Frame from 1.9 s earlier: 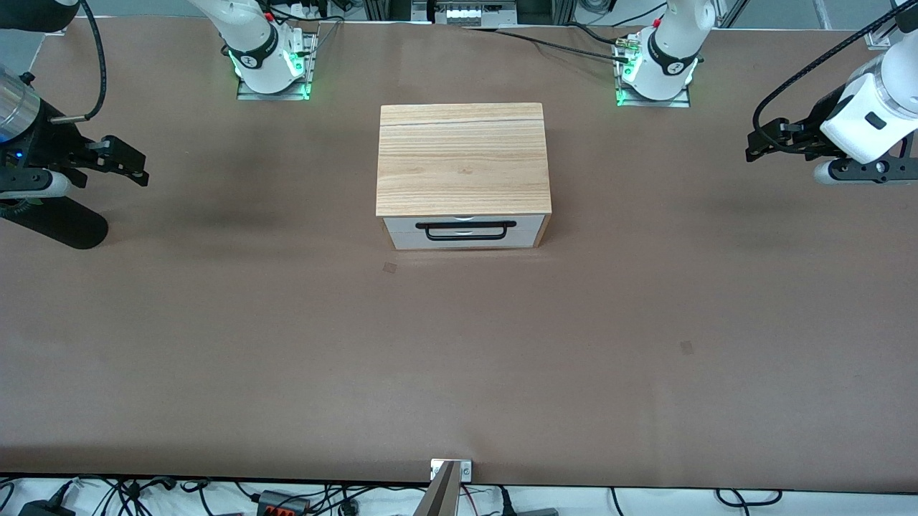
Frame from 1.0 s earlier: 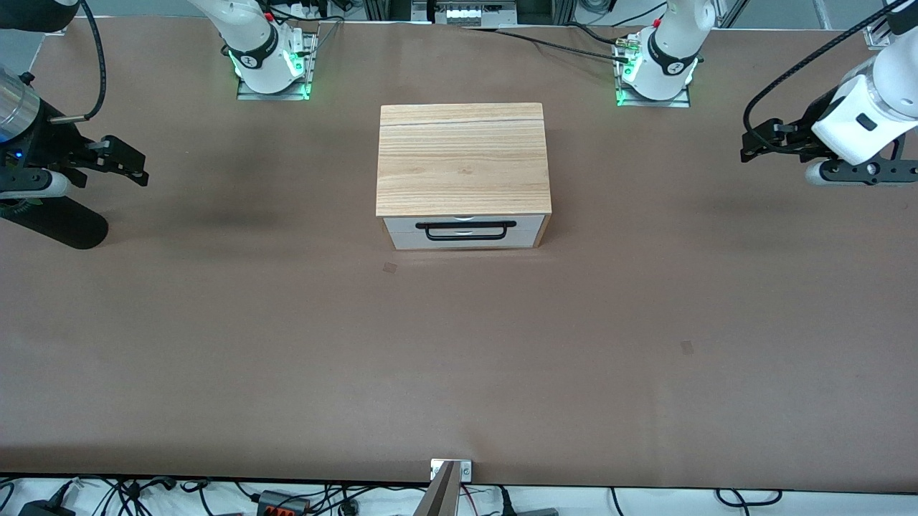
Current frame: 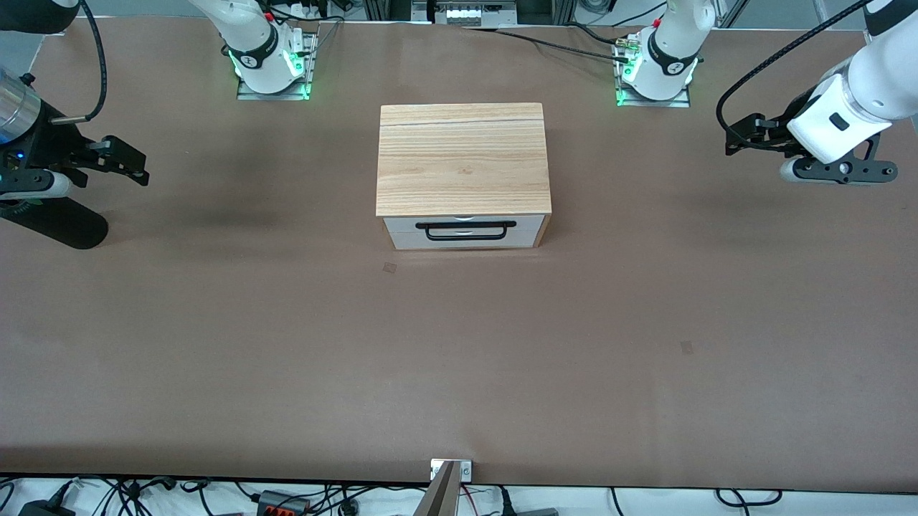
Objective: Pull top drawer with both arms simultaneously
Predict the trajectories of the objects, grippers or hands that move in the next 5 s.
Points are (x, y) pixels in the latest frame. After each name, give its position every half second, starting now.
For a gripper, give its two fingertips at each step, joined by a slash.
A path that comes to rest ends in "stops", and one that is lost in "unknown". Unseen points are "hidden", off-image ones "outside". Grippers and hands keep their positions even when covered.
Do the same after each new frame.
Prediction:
robot's left gripper: (728, 150)/(782, 153) (681, 162)/(725, 171) (612, 207)/(640, 218) (566, 247)/(577, 263) (531, 254)/(534, 269) (517, 248)/(516, 265) (500, 233)/(498, 247) (490, 224)/(488, 233) (489, 230)/(488, 232) (487, 234)/(486, 235) (487, 250)/(486, 252)
robot's right gripper: (87, 182)/(143, 180) (103, 171)/(156, 169) (201, 174)/(234, 160) (281, 199)/(296, 184) (367, 236)/(373, 220) (409, 248)/(413, 230) (430, 242)/(433, 230) (438, 236)/(438, 232) (438, 236)/(439, 232) (437, 239)/(438, 235) (437, 255)/(437, 251)

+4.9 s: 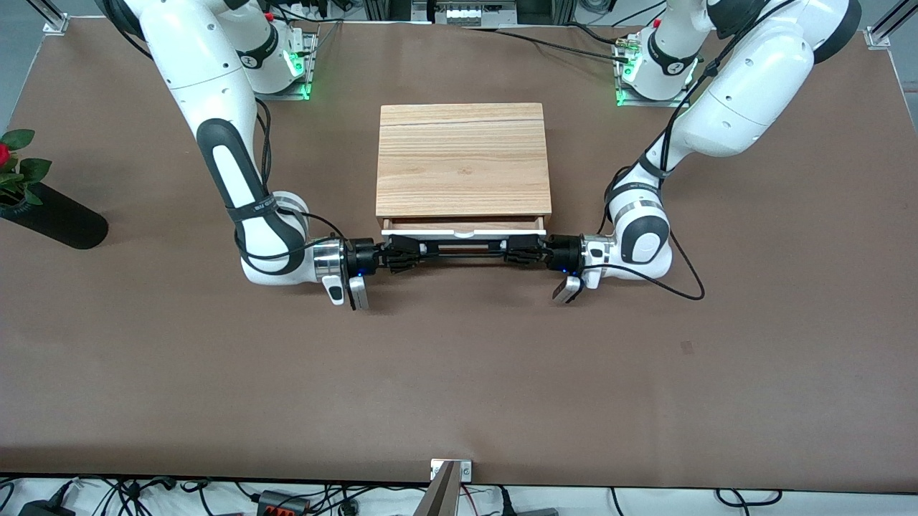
white-fronted wooden drawer with black handle: (463, 191) (462, 203) (461, 215) (460, 220) stops
robot's left gripper: (487, 248)/(487, 250) (484, 269)/(483, 271) (484, 275)/(484, 277) (486, 275)/(484, 280) (517, 293)/(516, 309) (526, 297)/(530, 315) (584, 288)/(599, 308) (662, 242)/(697, 267) (758, 183)/(810, 201) (745, 176)/(800, 190) (733, 145)/(789, 155)
robot's right gripper: (437, 253)/(437, 249) (432, 272)/(433, 269) (433, 279)/(433, 275) (432, 282)/(433, 278) (415, 298)/(416, 283) (401, 295)/(407, 279) (336, 292)/(362, 272) (226, 261)/(271, 245) (116, 197)/(175, 188) (82, 199)/(141, 192) (69, 182)/(124, 178)

